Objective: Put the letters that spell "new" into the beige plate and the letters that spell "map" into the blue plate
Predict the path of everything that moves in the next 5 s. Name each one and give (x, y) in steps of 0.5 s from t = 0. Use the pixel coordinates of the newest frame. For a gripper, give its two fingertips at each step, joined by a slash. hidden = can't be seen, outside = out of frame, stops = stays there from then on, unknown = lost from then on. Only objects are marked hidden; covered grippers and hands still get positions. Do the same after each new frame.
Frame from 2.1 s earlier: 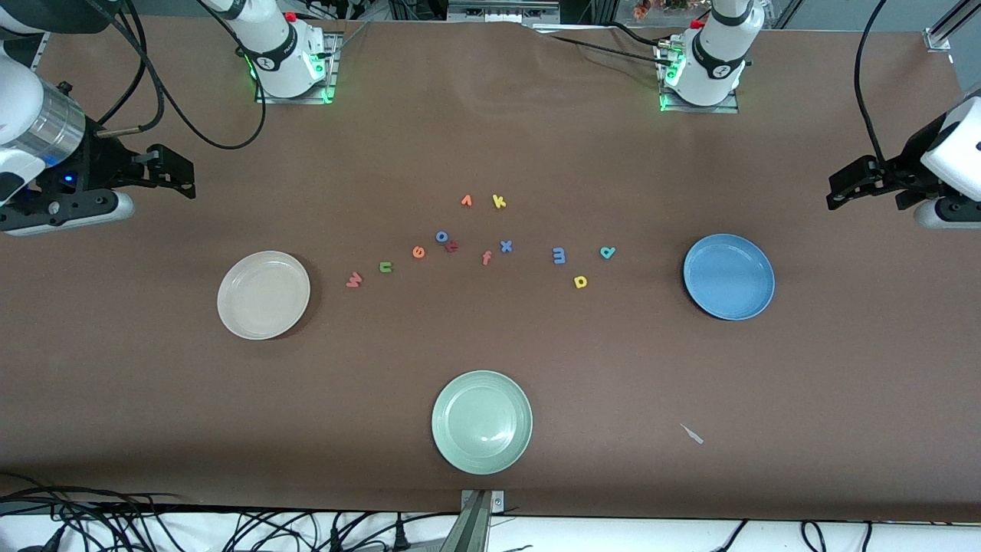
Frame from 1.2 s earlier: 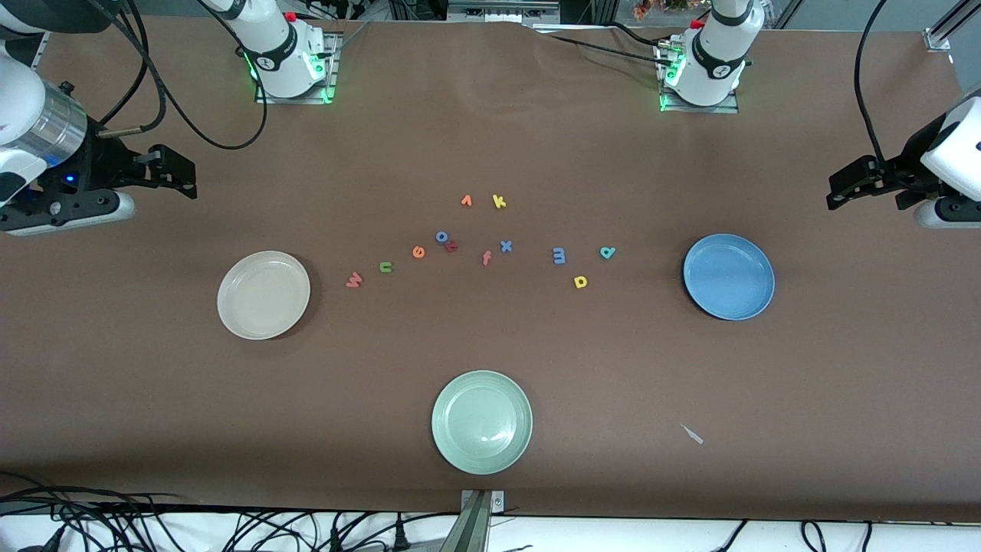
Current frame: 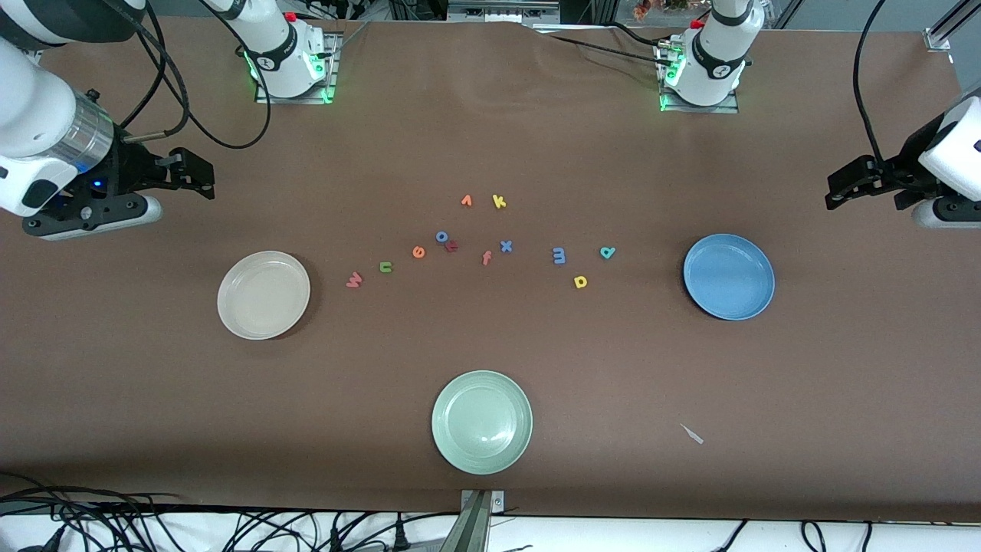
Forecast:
robot's left gripper: (829, 203)/(893, 203) (828, 203)/(892, 203) (830, 203)/(894, 203) (830, 203)/(894, 203) (830, 203)/(894, 203) (830, 203)/(894, 203) (826, 202)/(890, 203) (820, 202)/(884, 203) (823, 202)/(887, 203) (823, 202)/(886, 203) (805, 207)/(868, 209)

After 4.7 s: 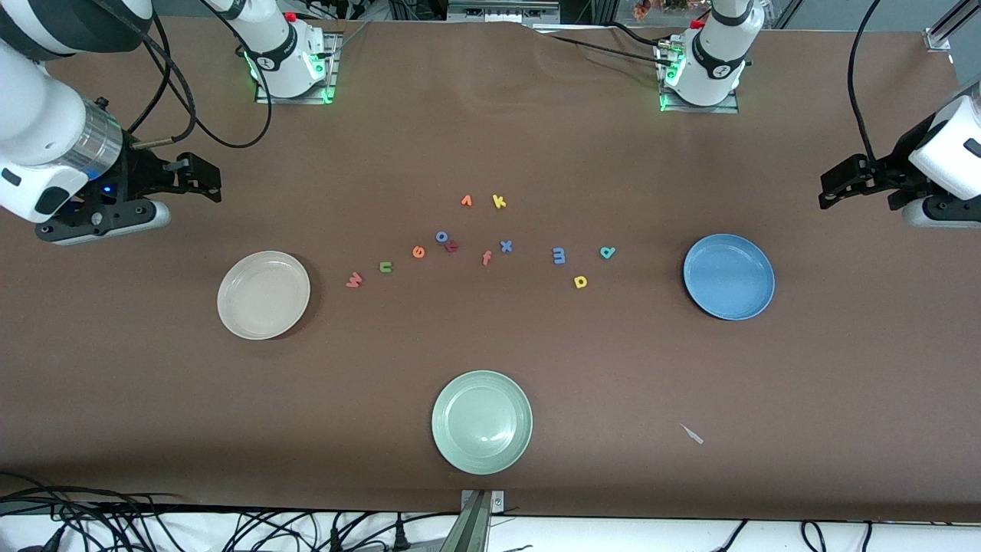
robot's left gripper: (823, 202)/(886, 203) (777, 223)/(836, 228) (681, 277)/(733, 284) (629, 273)/(676, 285) (608, 264)/(651, 279) (584, 246)/(621, 264) (590, 236)/(621, 251) (593, 240)/(615, 250) (598, 245)/(615, 255) (600, 256)/(610, 262) (617, 266)/(629, 271)
robot's right gripper: (157, 209)/(216, 197) (171, 213)/(229, 200) (218, 220)/(274, 210) (296, 247)/(346, 242) (328, 264)/(374, 266) (330, 272)/(372, 274) (315, 275)/(355, 281) (324, 282)/(361, 290) (334, 281)/(369, 289) (341, 281)/(368, 287) (352, 284)/(364, 286)

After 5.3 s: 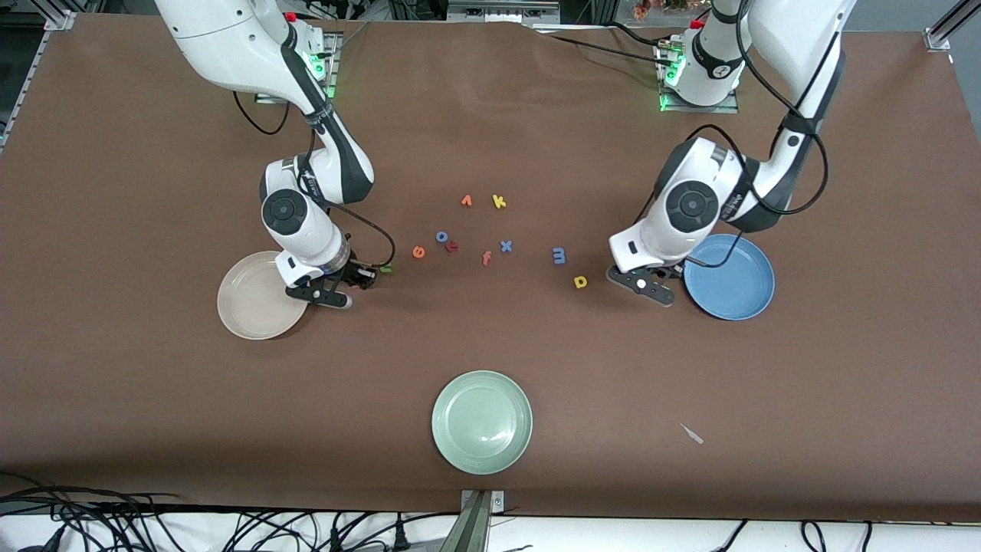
robot's left gripper: (634, 266)/(645, 271) (672, 275)/(684, 280) (710, 275)/(722, 279) (709, 271)/(739, 280) (668, 269)/(710, 283) (606, 277)/(648, 277) (557, 282)/(595, 270) (565, 286)/(596, 275) (571, 280)/(590, 274) (580, 279)/(591, 276) (643, 271)/(656, 269)
robot's right gripper: (353, 284)/(364, 286) (320, 281)/(332, 282) (272, 287)/(284, 285) (261, 290)/(285, 286) (318, 279)/(349, 279) (365, 259)/(396, 261) (367, 265)/(396, 266) (378, 266)/(396, 267) (375, 274)/(386, 274) (315, 283)/(327, 282) (278, 285)/(290, 283)

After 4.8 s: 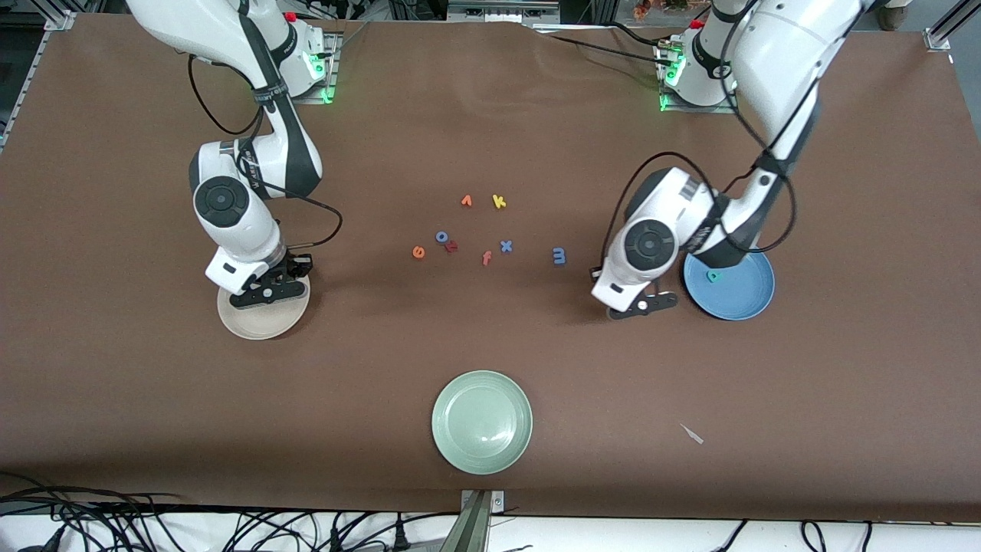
robot's left gripper: (614, 273)/(627, 270) (708, 273)/(722, 274) (734, 266)/(748, 268) (713, 266)/(752, 275) (640, 250)/(683, 258) (558, 240)/(599, 239) (539, 246)/(573, 246) (546, 252)/(568, 252) (553, 255)/(566, 254) (574, 263)/(584, 263) (651, 281)/(663, 282)
robot's right gripper: (280, 284)/(293, 282) (272, 285)/(297, 280) (319, 273)/(348, 271) (382, 249)/(410, 252) (400, 248)/(426, 253) (402, 250)/(426, 254) (407, 251)/(425, 254) (406, 258)/(418, 260) (347, 273)/(360, 272) (252, 275)/(265, 272) (222, 271)/(235, 267)

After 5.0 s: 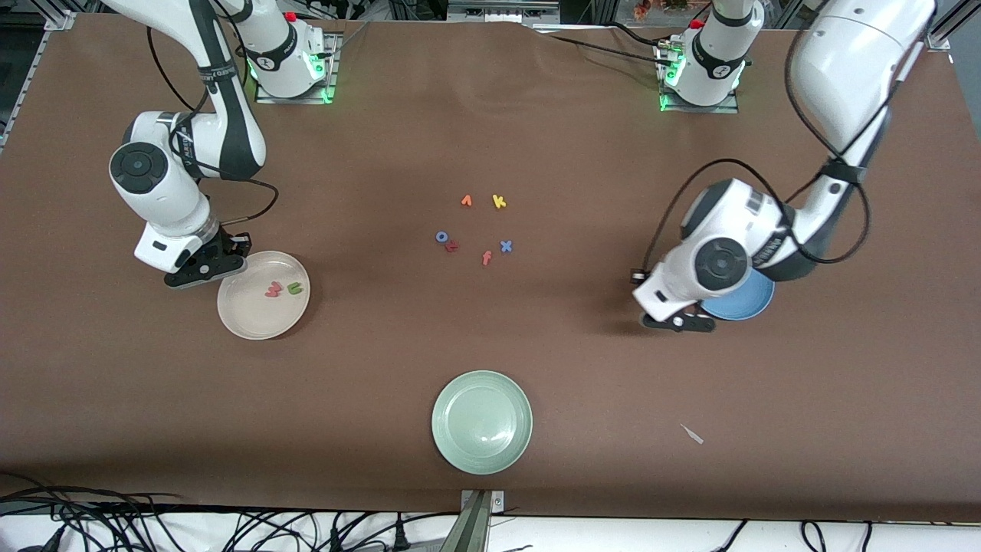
robot's left gripper: (647, 280)/(659, 281) (727, 290)/(738, 294) (730, 284)/(742, 289) (715, 290)/(752, 307) (735, 305)/(782, 325) (786, 304)/(846, 324) (816, 281)/(883, 300) (840, 243)/(910, 256) (817, 204)/(883, 213) (816, 194)/(881, 203) (816, 190)/(880, 198)
robot's right gripper: (221, 271)/(235, 267) (212, 274)/(244, 265) (235, 274)/(269, 267) (245, 266)/(284, 258) (231, 257)/(277, 246) (190, 227)/(242, 212) (114, 186)/(179, 171) (74, 180)/(140, 170) (74, 179)/(140, 169) (93, 195)/(155, 186) (86, 195)/(148, 188)

